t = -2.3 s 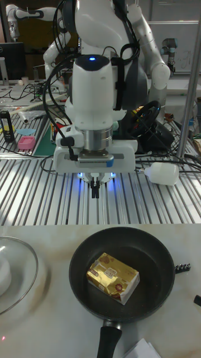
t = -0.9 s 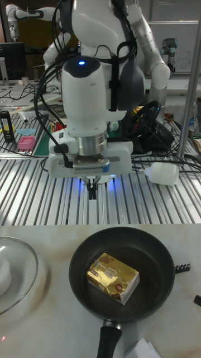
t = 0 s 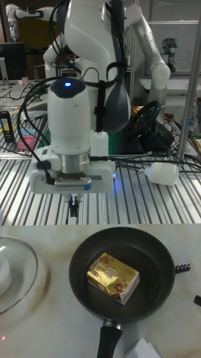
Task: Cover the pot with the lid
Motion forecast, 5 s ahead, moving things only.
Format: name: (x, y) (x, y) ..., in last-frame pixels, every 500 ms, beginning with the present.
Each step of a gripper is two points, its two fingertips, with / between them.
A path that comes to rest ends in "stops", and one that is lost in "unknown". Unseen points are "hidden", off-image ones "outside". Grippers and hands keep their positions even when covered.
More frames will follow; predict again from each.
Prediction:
robot gripper: (72, 217)/(76, 217) (68, 222)/(72, 222) (63, 228)/(68, 228) (60, 230)/(65, 231) (56, 232)/(60, 232) (41, 232)/(46, 232) (27, 234)/(30, 234) (12, 238)/(14, 239) (0, 242)/(1, 243) outside outside

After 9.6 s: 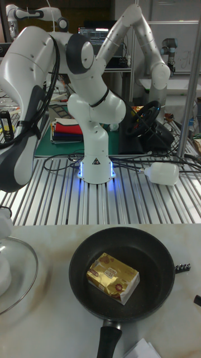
glass lid with black knob: (0, 277) (0, 277) (0, 277) (0, 277) (0, 277) (0, 277) (0, 277) (0, 277) (0, 273) (0, 268) (8, 262)

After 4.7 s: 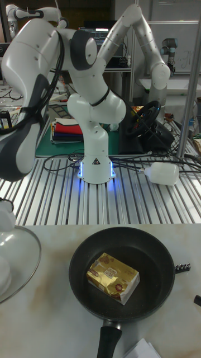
glass lid with black knob: (0, 266) (14, 258) (27, 250) (39, 248) (49, 249) (51, 249) (51, 249) (64, 249) (77, 249) (84, 250) (88, 252)
robot gripper: outside outside (22, 228)/(38, 231) (28, 230)/(44, 231) (37, 233)/(53, 233) (39, 233)/(55, 232) (38, 233)/(55, 232) (52, 232)/(69, 232) (66, 231)/(82, 232) (73, 232)/(89, 233) (78, 233)/(94, 235)

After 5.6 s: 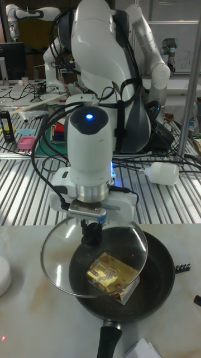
glass lid with black knob: (94, 255) (98, 255) (101, 255) (111, 258) (118, 261) (119, 264) (121, 266) (121, 267) (122, 269) (122, 271) (122, 271)
robot gripper: (84, 234)/(100, 237) (87, 235)/(104, 237) (90, 235)/(107, 237) (100, 238)/(117, 240) (107, 241)/(124, 243) (109, 244)/(126, 246) (110, 247)/(128, 249) (111, 248)/(128, 251) (111, 250)/(129, 253) (111, 252)/(129, 255) (111, 252)/(129, 255)

